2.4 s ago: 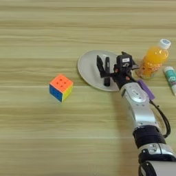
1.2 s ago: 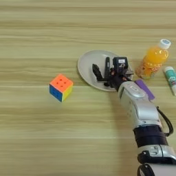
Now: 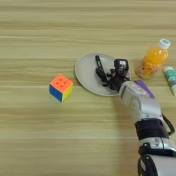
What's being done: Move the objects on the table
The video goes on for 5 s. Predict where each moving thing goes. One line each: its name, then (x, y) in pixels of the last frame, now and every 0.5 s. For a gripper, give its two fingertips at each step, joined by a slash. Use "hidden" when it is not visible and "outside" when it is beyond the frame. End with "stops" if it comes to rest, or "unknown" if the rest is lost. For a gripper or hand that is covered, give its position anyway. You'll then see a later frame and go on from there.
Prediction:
black marker pen: (101, 70) (101, 70) (101, 70) (98, 72) (89, 76) (81, 81) (75, 84) (74, 87) (73, 89) (74, 90) (75, 91)
Rubik's cube: (61, 88) (61, 88) (61, 88) (61, 88) (61, 88) (61, 88) (60, 88) (58, 89) (56, 89) stops
black robot gripper: (97, 68)/(112, 67) (97, 69)/(109, 68) (97, 70)/(106, 69) (94, 72)/(100, 71) (86, 77)/(92, 75) (78, 81)/(84, 79) (72, 85)/(78, 82) (70, 88)/(76, 85) (71, 84)/(80, 81) (77, 71)/(93, 65) (83, 58)/(106, 49)

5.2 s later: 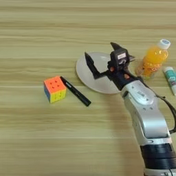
orange juice bottle: (153, 60) (153, 60) (153, 60) (153, 60) (153, 60) (153, 60) (153, 60) (150, 58) (137, 51) (121, 48) (108, 56)
black robot gripper: (85, 52)/(111, 42) (132, 30)/(167, 28) (151, 31)/(175, 31) (147, 39)/(175, 41) (143, 47)/(172, 49) (140, 54)/(168, 55) (142, 54)/(167, 55) (139, 52)/(161, 54) (126, 45)/(148, 47) (109, 43)/(132, 45) (97, 53)/(119, 53)

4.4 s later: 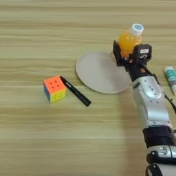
orange juice bottle: (127, 45) (109, 55) (107, 58) stops
black robot gripper: (115, 40)/(138, 42) (98, 52)/(120, 52) (95, 56)/(119, 54) (92, 56)/(121, 52) (94, 58)/(121, 53) (97, 64)/(120, 57) (100, 72)/(124, 65) (120, 75)/(146, 70) (135, 83)/(161, 80) (135, 91)/(160, 88) (133, 92)/(156, 89)

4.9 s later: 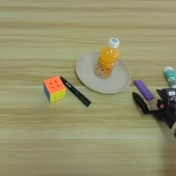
purple rectangular block: (144, 90) (143, 90) (142, 90) (141, 87) (147, 70) (132, 63) (124, 68) (122, 72) (119, 73) (116, 75) (115, 75)
black robot gripper: (133, 92)/(157, 89) (133, 91)/(152, 88) (134, 89)/(146, 87) (135, 86)/(145, 85) (140, 69)/(151, 68) (126, 62)/(136, 61) (117, 67)/(127, 66) (116, 71)/(126, 69) (115, 71)/(126, 69) (114, 72)/(127, 69) (122, 63)/(141, 62)

